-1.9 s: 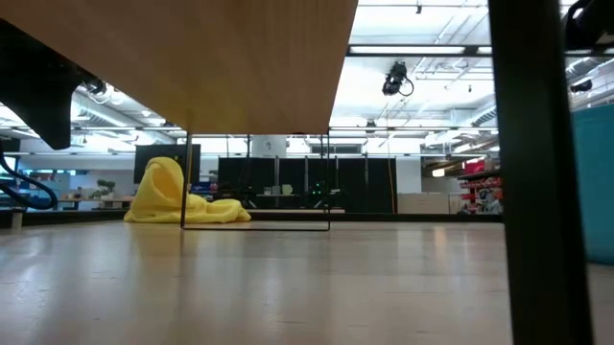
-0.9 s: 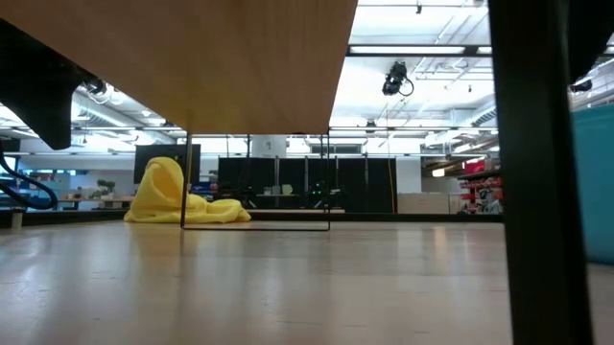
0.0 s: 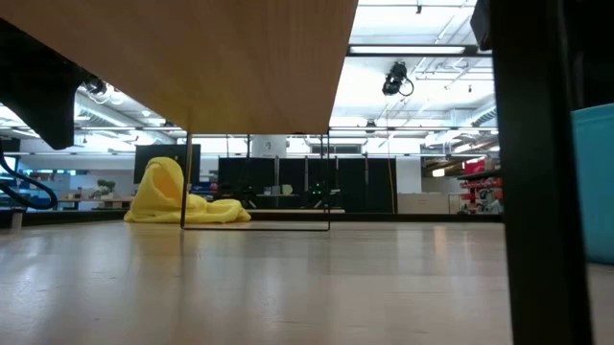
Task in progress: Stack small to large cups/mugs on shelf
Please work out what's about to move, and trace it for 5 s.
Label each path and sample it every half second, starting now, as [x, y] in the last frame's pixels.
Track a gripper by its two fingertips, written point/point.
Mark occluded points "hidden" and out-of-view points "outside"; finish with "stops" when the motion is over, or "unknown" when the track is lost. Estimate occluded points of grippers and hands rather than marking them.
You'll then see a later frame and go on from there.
blue plastic mug: [604, 184] [604, 184] [586, 180] [567, 177] [550, 174] [535, 174] [520, 174] [501, 187] stops
left gripper: [58, 149]/[70, 147] [59, 149]/[73, 145] [59, 149]/[73, 145] [59, 149]/[73, 145] [62, 148]/[75, 144] [67, 147]/[80, 144] [72, 146]/[84, 143] stops
right gripper: [576, 172]/[610, 172] [547, 168]/[571, 168] [545, 167]/[568, 167] [543, 166]/[566, 166] [539, 162]/[561, 162] [533, 154]/[554, 154] [526, 146]/[547, 146] [528, 161]/[552, 161] [523, 149]/[556, 149] [517, 159]/[578, 165] [511, 169]/[600, 181]

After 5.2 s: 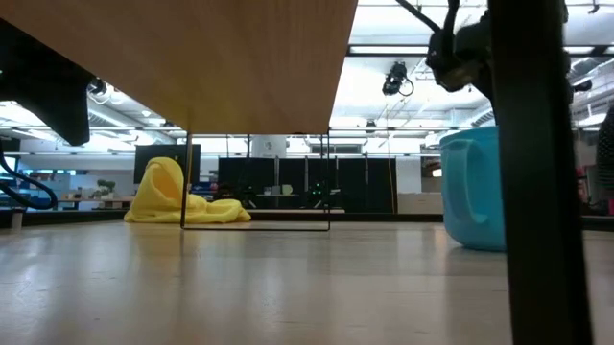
blue plastic mug: [505, 188] [502, 187] [500, 187] [451, 144] [391, 23] hidden hidden hidden hidden hidden hidden
left gripper: [74, 146]/[86, 142] [75, 145]/[88, 141] [76, 145]/[89, 141] [77, 145]/[88, 141] [74, 145]/[84, 142] [75, 145]/[84, 142] [76, 145]/[85, 142] [74, 139]/[87, 135] [69, 129]/[83, 127] outside outside
right gripper: [508, 172]/[608, 188] [503, 173]/[593, 189] [498, 174]/[577, 190] [453, 132]/[519, 140] outside outside outside outside outside outside outside

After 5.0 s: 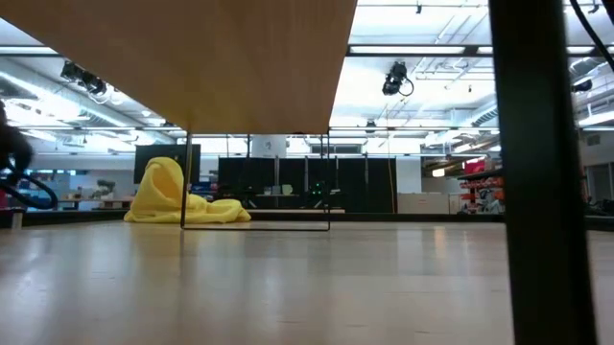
right gripper: outside outside outside outside outside outside outside outside [403, 42]/[411, 47] [387, 38]/[412, 50] [356, 30]/[416, 54]

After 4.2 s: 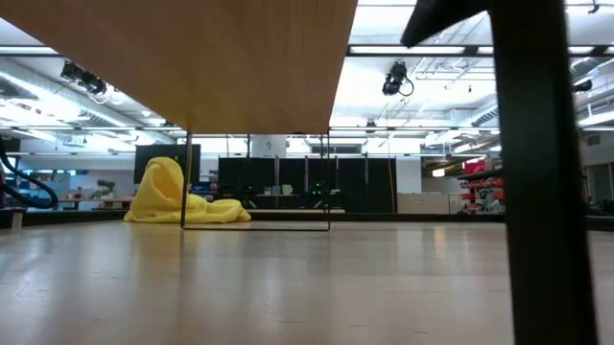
right gripper: [403, 42]/[411, 47] [373, 34]/[414, 52] [342, 27]/[417, 57] [312, 19]/[420, 61] [310, 19]/[416, 61] [308, 19]/[412, 60] [301, 19]/[397, 60] [300, 19]/[390, 60] outside outside outside

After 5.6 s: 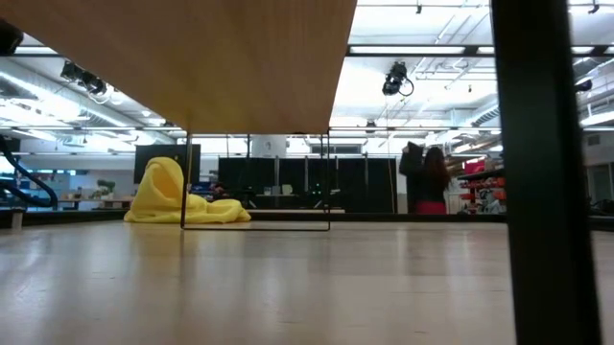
clear plastic cup: hidden hidden hidden hidden hidden hidden hidden [568, 101] [589, 124] [589, 168] [585, 181]
left gripper: outside outside outside outside outside outside outside outside [5, 137]/[13, 132] [19, 129]/[29, 123] [23, 126]/[33, 120]
right gripper: outside outside outside outside outside outside outside [593, 67]/[610, 67] outside [597, 161]/[612, 161] [599, 158]/[612, 158]

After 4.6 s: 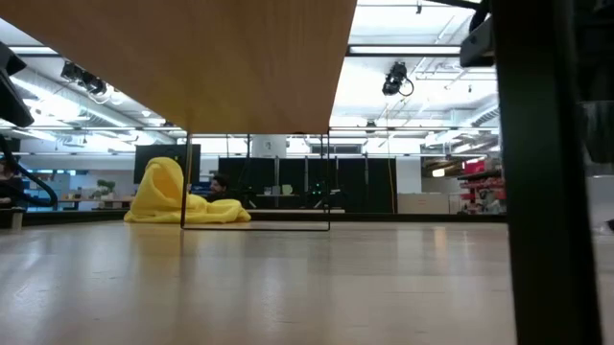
clear plastic cup: [587, 177] [584, 182] [581, 188] [579, 190] [579, 190] [579, 190] [579, 190] [579, 190] [546, 100] hidden hidden
right gripper: [597, 161]/[612, 161] [599, 158]/[612, 158] [602, 155]/[612, 155] [591, 154]/[605, 153] [573, 156]/[592, 153] [554, 157]/[579, 153] [553, 166]/[576, 161] [558, 171]/[578, 167] [540, 80]/[561, 78] outside outside

